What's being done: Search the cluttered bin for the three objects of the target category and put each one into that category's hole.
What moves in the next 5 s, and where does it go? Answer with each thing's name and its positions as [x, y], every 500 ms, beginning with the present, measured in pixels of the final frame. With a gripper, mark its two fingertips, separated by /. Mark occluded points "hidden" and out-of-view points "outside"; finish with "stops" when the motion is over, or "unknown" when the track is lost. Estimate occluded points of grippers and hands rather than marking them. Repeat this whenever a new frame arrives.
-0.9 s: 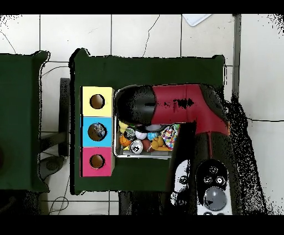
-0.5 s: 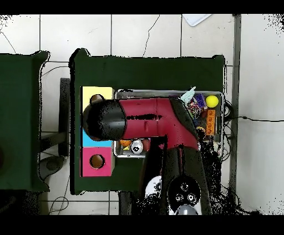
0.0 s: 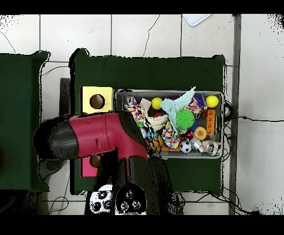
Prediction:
gripper: [97, 117]/[101, 116] [90, 130]/[94, 128] [92, 138]/[95, 137] [95, 143]/[98, 142] [93, 144]/[96, 143] [93, 141]/[96, 140] [96, 128]/[99, 128] [100, 117]/[109, 115] [100, 116]/[109, 114] [98, 117]/[108, 115] [105, 117]/[115, 115]

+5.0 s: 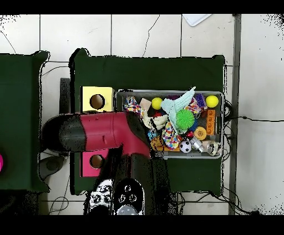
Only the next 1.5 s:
gripper: [105, 117]/[115, 115] [145, 104]/[157, 105] [176, 90]/[187, 92] [173, 88]/[184, 89]

